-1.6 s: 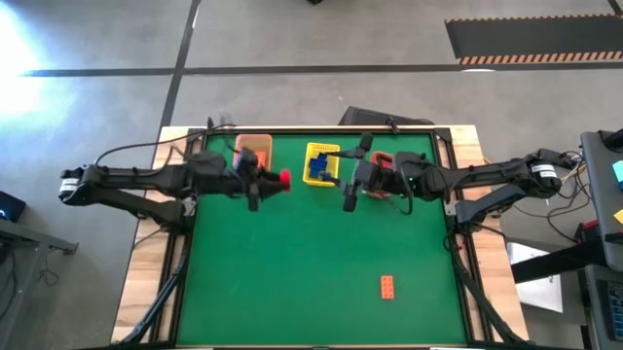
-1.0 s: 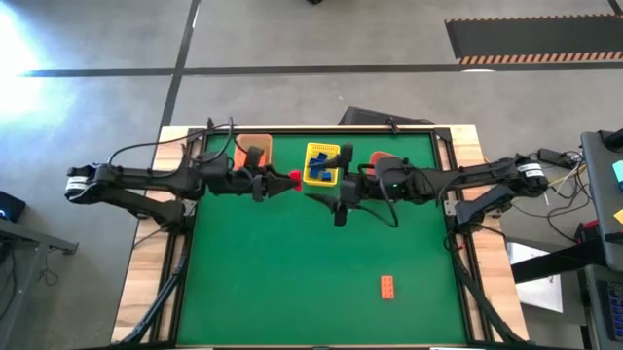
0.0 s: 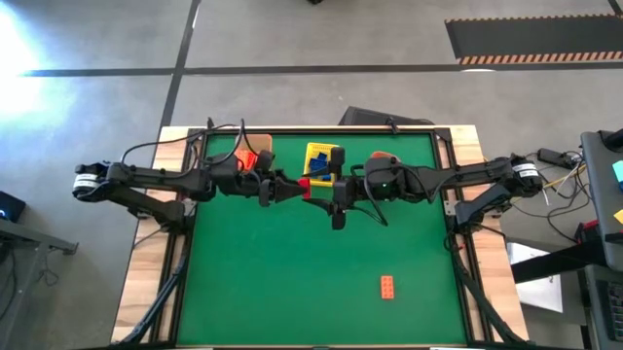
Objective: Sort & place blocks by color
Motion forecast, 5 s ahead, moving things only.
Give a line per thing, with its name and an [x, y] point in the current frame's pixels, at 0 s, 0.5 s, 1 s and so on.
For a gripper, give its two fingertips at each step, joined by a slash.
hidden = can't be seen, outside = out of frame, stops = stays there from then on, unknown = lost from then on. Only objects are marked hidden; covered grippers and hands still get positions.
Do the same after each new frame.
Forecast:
red block: [305, 188] hidden hidden hidden [386, 173] hidden hidden hidden hidden [386, 172] [386, 172]
robot's left gripper: [309, 188]/[308, 190] [309, 188]/[307, 192] [304, 196]/[305, 199] [304, 187]/[305, 190] [304, 187]/[305, 190] [304, 187]/[305, 190] [304, 186]/[305, 190] [304, 186]/[305, 190] [304, 184]/[305, 188] [303, 178]/[304, 182] [302, 174]/[304, 179]
robot's right gripper: [304, 196]/[304, 175] [304, 192]/[304, 175] [332, 164]/[339, 151] [373, 166]/[384, 160] [368, 166]/[383, 158] [345, 177]/[357, 173] [343, 212]/[356, 209] [351, 224]/[367, 219] [362, 250]/[379, 245] [387, 286]/[405, 284] [387, 291]/[404, 290]

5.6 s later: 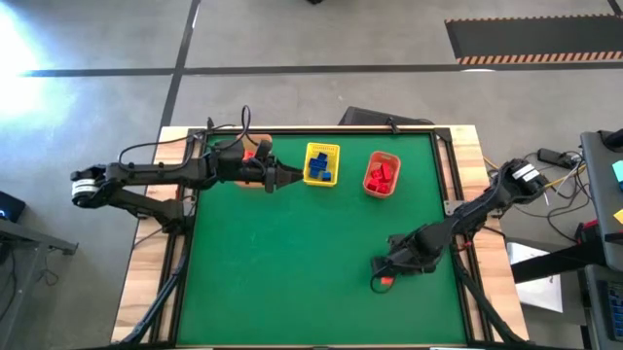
orange block: [387, 275] hidden [380, 253] [333, 205] [329, 189] [329, 186] [329, 186] [329, 186] [327, 187] [281, 175] [253, 168]
robot's left gripper: [302, 172]/[304, 176] [301, 169]/[303, 173] [301, 169]/[303, 173] [304, 167]/[303, 173] [307, 165]/[305, 173] [332, 173]/[329, 180] [337, 176]/[336, 183] [337, 177]/[335, 182] [336, 178]/[335, 183] [289, 172]/[294, 173] [252, 161]/[259, 163]
robot's right gripper: [387, 277]/[401, 276] [384, 272]/[398, 271] [381, 265]/[388, 264] [328, 202]/[329, 197] [325, 193]/[326, 187] [325, 191]/[326, 185] [325, 188]/[326, 183] [325, 189]/[326, 183] [326, 191]/[329, 180] [343, 186]/[351, 179] [342, 187]/[350, 180]

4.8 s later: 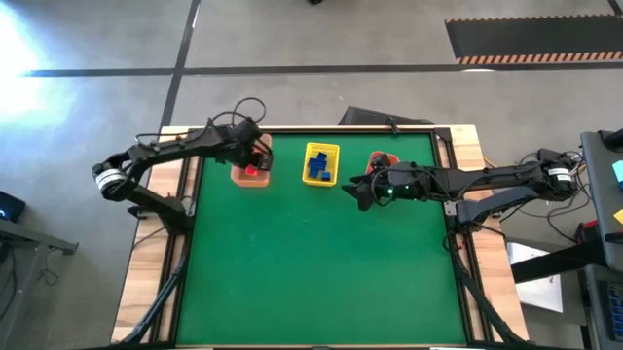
robot's left gripper: [254, 164]/[261, 166] [251, 159]/[259, 161] [252, 159]/[261, 161] [268, 171]/[271, 179] [255, 200]/[255, 204] [252, 207]/[252, 207] [251, 210]/[251, 210] [251, 216]/[251, 216] stops
robot's right gripper: [343, 186]/[350, 179] [342, 187]/[350, 180] [342, 187]/[350, 180] [342, 188]/[350, 177] [352, 178]/[363, 164] [368, 176]/[379, 163] [391, 172]/[400, 160] [408, 165]/[417, 154] [410, 167]/[419, 155] [403, 174]/[412, 163] [399, 179]/[408, 169]

